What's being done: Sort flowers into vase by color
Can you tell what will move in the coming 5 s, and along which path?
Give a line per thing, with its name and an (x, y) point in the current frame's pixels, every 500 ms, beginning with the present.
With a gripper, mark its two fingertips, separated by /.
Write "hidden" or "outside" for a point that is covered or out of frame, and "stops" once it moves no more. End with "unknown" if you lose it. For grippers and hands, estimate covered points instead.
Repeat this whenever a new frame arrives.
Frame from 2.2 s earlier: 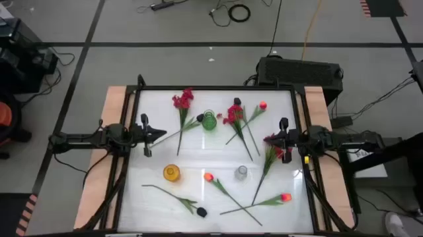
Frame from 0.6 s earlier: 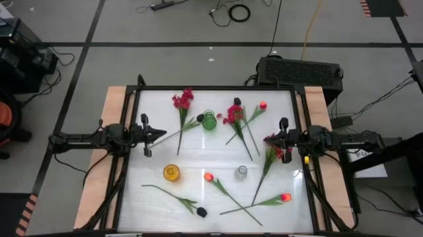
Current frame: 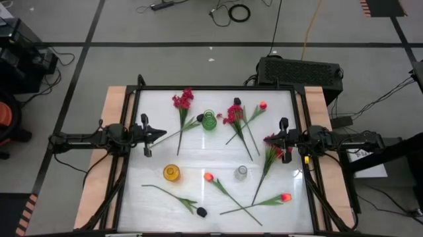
robot's left gripper: (167, 133)/(167, 134) (167, 133)/(167, 134) (167, 133)/(167, 134) (167, 133)/(167, 134) (167, 133)/(167, 134) (167, 133)/(167, 134) (167, 135)/(167, 135) (161, 130)/(161, 130) (144, 114)/(144, 114) (166, 117)/(166, 118) (179, 123)/(179, 124)
robot's right gripper: (264, 140)/(264, 140) (264, 140)/(264, 140) (264, 140)/(264, 140) (264, 140)/(264, 140) (264, 140)/(264, 140) (264, 140)/(264, 140) (264, 139)/(264, 139) (264, 139)/(264, 139) (264, 139)/(264, 139) (264, 133)/(264, 133) (271, 121)/(271, 121)

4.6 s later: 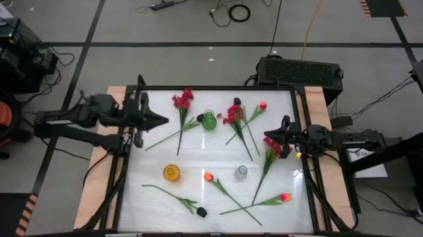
black tulip: (180, 131) (180, 131) (180, 131) (180, 131) (180, 131) (180, 131) (180, 131) (180, 131) (179, 130) (178, 121) (176, 109)
robot's left gripper: (170, 121)/(170, 122) (181, 124)/(181, 125) (184, 123)/(184, 125) (174, 127)/(174, 128) (173, 126)/(174, 129) (174, 128)/(177, 134) (174, 131)/(176, 136) (171, 131)/(174, 136) (172, 132)/(174, 134) (173, 132)/(173, 132) (170, 117)/(170, 117)
robot's right gripper: (264, 133)/(264, 133) (273, 118)/(273, 118) (263, 120)/(263, 120) (257, 123)/(257, 123) stops

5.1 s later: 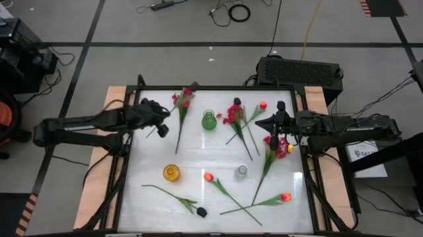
black tulip: (175, 107) (185, 102) (199, 114) (202, 122) (204, 121) (207, 123) (208, 120) (211, 120) (240, 120) (269, 119) (271, 124)
robot's left gripper: (169, 113)/(169, 113) (179, 111)/(179, 111) (194, 126)/(194, 126) (195, 132)/(195, 132) (197, 132)/(197, 132) (201, 134)/(201, 134) (201, 133)/(201, 133) (201, 129)/(201, 137) (201, 127)/(202, 137) (201, 127)/(202, 137) (200, 123)/(203, 132)
robot's right gripper: (254, 123)/(254, 123) (237, 129)/(237, 129) (212, 129)/(212, 126) (201, 132)/(200, 124) (201, 132)/(199, 123) (200, 133)/(199, 124) (200, 129)/(200, 129) (206, 128)/(206, 128) (246, 122)/(246, 122) (260, 128)/(260, 128) (260, 131)/(260, 131)

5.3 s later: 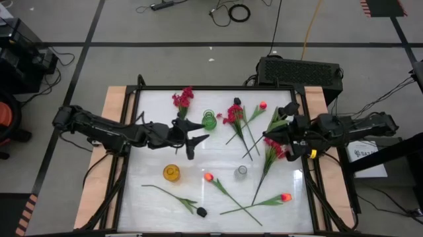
black tulip: (272, 127) (276, 125) (278, 124) (277, 127) (274, 132) (270, 135) (265, 138) (261, 143) (256, 146) (252, 149) (251, 150)
robot's left gripper: (206, 126)/(210, 136) (215, 132)/(218, 142) (215, 137)/(217, 147) (216, 139)/(217, 149) stops
robot's right gripper: (264, 133)/(264, 133) (267, 132)/(266, 132) (270, 131)/(270, 131) (269, 136)/(269, 136) (263, 143)/(263, 143) (262, 142)/(262, 142) (258, 144)/(258, 144) (255, 147)/(255, 147) (250, 151)/(250, 151) (247, 155)/(247, 155) (246, 156)/(246, 156)

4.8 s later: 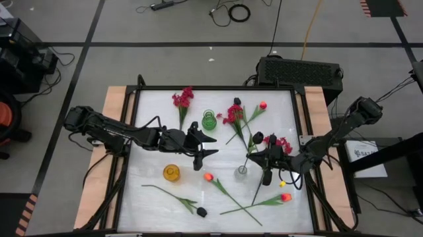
robot's left gripper: (216, 141)/(218, 150) (216, 141)/(218, 151) (216, 141)/(218, 151) (217, 140)/(218, 150) (217, 140)/(218, 150) (217, 140)/(218, 150) (217, 141)/(218, 150) (217, 143)/(218, 153) (212, 168)/(210, 179) (198, 202)/(195, 213) (190, 201)/(189, 210)
robot's right gripper: (246, 155)/(246, 155) (247, 156)/(247, 156) (247, 156)/(247, 156) (247, 157)/(247, 156) (246, 160)/(247, 153) (245, 161)/(247, 150) (245, 160)/(247, 149) (248, 161)/(249, 150) (251, 161)/(252, 149) stops

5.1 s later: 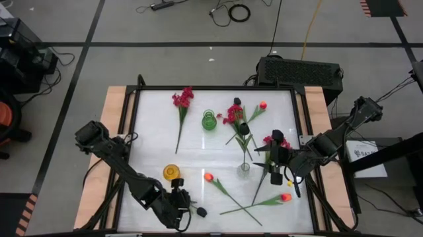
black tulip: (180, 200) (180, 200) (180, 200) (180, 200) (180, 200) (181, 202) (186, 204) (200, 197) (215, 190) (220, 194) (227, 194)
robot's left gripper: (190, 201)/(189, 210) (188, 200)/(187, 212) (182, 196)/(181, 208) (182, 194)/(181, 204) (182, 196)/(181, 204) (183, 200)/(183, 204) (187, 204)/(187, 206) (202, 195)/(202, 196) (224, 186)/(225, 188) (229, 193)/(229, 195) (236, 195)/(236, 197)
robot's right gripper: (254, 163)/(254, 152) (256, 167)/(256, 155) (256, 167)/(256, 155) (256, 167)/(256, 155) (256, 168)/(256, 156) (256, 168)/(256, 156) (256, 168)/(256, 156) (254, 171)/(254, 159) (250, 186)/(248, 173) (240, 195)/(239, 181) (239, 202)/(236, 187)

